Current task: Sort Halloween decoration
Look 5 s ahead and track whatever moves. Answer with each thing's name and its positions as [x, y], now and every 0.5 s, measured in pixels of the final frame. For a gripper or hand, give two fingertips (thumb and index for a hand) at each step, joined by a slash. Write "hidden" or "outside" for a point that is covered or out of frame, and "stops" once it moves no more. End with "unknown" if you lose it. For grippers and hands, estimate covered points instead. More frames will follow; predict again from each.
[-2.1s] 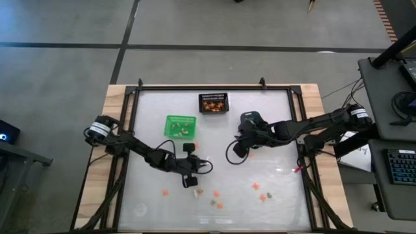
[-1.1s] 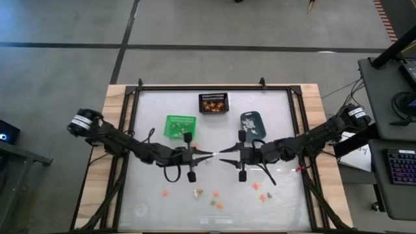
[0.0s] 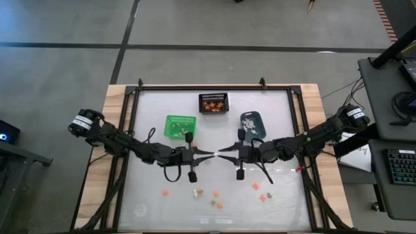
robot's left gripper: [214, 155]/[214, 155] [214, 154]/[214, 155] [214, 155]/[214, 155] [214, 153]/[214, 153] [215, 152]/[215, 152] [215, 152]/[215, 152] [213, 146]/[214, 152] [211, 142]/[213, 150] [211, 142]/[213, 150] [211, 143]/[213, 150] [207, 153]/[208, 160]
robot's right gripper: [218, 155]/[218, 151] [218, 154]/[218, 154] [218, 156]/[218, 151] [218, 154]/[219, 146] [217, 154]/[217, 147] [217, 151]/[217, 150] [219, 148]/[219, 147] [253, 122]/[254, 121] [256, 117]/[258, 116] [254, 118]/[259, 115] [242, 131]/[246, 127]

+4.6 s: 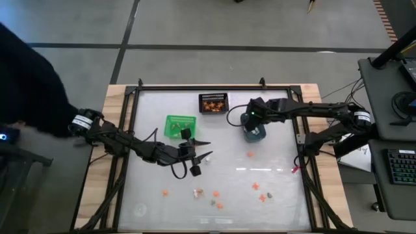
human hand: outside [58, 70]/[69, 72] [35, 56]/[48, 60] [14, 38]/[29, 43] [18, 29]/[33, 35] [20, 24]/[34, 30] [21, 21]/[35, 27] [18, 25]/[32, 30] [13, 31]/[28, 36] [9, 36]/[25, 42] [4, 41]/[20, 47]
robot's left gripper: [211, 143]/[213, 151] [205, 155]/[205, 162] [205, 159]/[204, 166] [217, 144]/[216, 151] [218, 148]/[217, 154] [221, 147]/[220, 153] [224, 149]/[223, 154] [224, 149]/[223, 154] [224, 149]/[223, 154] [224, 149]/[223, 154] [223, 155]/[222, 160]
robot's right gripper: [252, 119]/[257, 116] [240, 138]/[242, 134] [249, 173]/[251, 169] [250, 161]/[255, 155] [251, 163]/[255, 154] [248, 160]/[253, 152] [248, 158]/[253, 152] [249, 157]/[252, 153] [248, 158]/[251, 154] [248, 158]/[251, 154] [245, 157]/[249, 152]

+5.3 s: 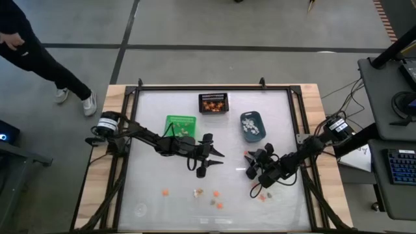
human hand: [1, 44]/[16, 50] [6, 50]/[21, 56] outside outside outside [30, 61]/[35, 63] [27, 133]/[36, 134] [31, 171]/[38, 173] outside outside outside
robot's left gripper: [224, 157]/[223, 162] [225, 157]/[224, 162] [225, 157]/[224, 162] [225, 156]/[224, 161] [234, 158]/[234, 158] [225, 148]/[225, 148] [207, 136]/[207, 136] [201, 130]/[201, 130] stops
robot's right gripper: [245, 156]/[248, 153] [245, 155]/[246, 155] [244, 156]/[244, 156] [248, 153]/[248, 153] [248, 163]/[248, 163] [252, 160]/[253, 160] [238, 155]/[245, 152] [244, 156]/[252, 153] [242, 155]/[250, 152] [240, 153]/[245, 151] [241, 153]/[244, 152]

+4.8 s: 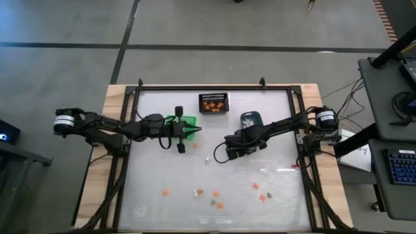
robot's left gripper: [202, 128]/[202, 128] [202, 128]/[202, 128] [202, 128]/[202, 128] [201, 128]/[201, 128] [201, 127]/[201, 127] [201, 126]/[201, 126] [201, 126]/[201, 126] [201, 126]/[201, 126] [202, 125]/[202, 125] [202, 122]/[202, 122] [201, 120]/[201, 120]

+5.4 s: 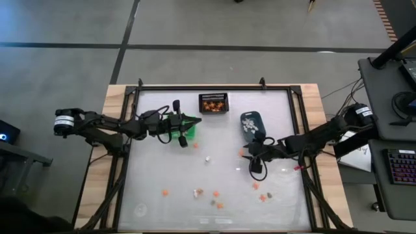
robot's left gripper: [201, 119]/[201, 119] [201, 119]/[201, 119] [201, 119]/[201, 119] [201, 119]/[201, 119] [201, 119]/[201, 119] [201, 119]/[201, 119] [201, 120]/[201, 120] [201, 120]/[201, 120] [204, 132]/[204, 132] [206, 134]/[206, 134] [202, 134]/[202, 134]
robot's right gripper: [242, 156]/[243, 148] [240, 158]/[241, 150] [240, 160]/[241, 152] [240, 160]/[241, 154] [240, 157]/[240, 155] [240, 156]/[240, 155] [239, 153]/[239, 151] [242, 151]/[243, 150] [244, 164]/[245, 163] [245, 160]/[246, 159] [236, 157]/[240, 156]

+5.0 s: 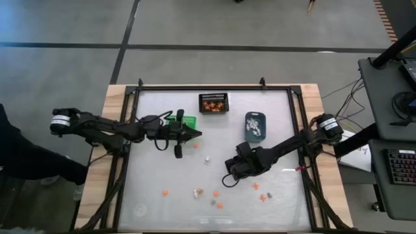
small orange pumpkin decoration: hidden hidden [240, 153] [240, 153] [240, 153] [240, 153] [240, 153] [240, 153] [238, 154] [232, 150] [219, 132]
robot's left gripper: [202, 134]/[202, 134] [197, 131]/[197, 131] stops
robot's right gripper: [236, 157]/[240, 156] [237, 154]/[245, 151] [238, 156]/[245, 152] [237, 158]/[243, 152] [238, 157]/[244, 152] [239, 156]/[242, 152] [240, 155]/[242, 153] [241, 154]/[241, 154] [239, 155]/[239, 155] [233, 154]/[233, 154] [216, 126]/[216, 126]

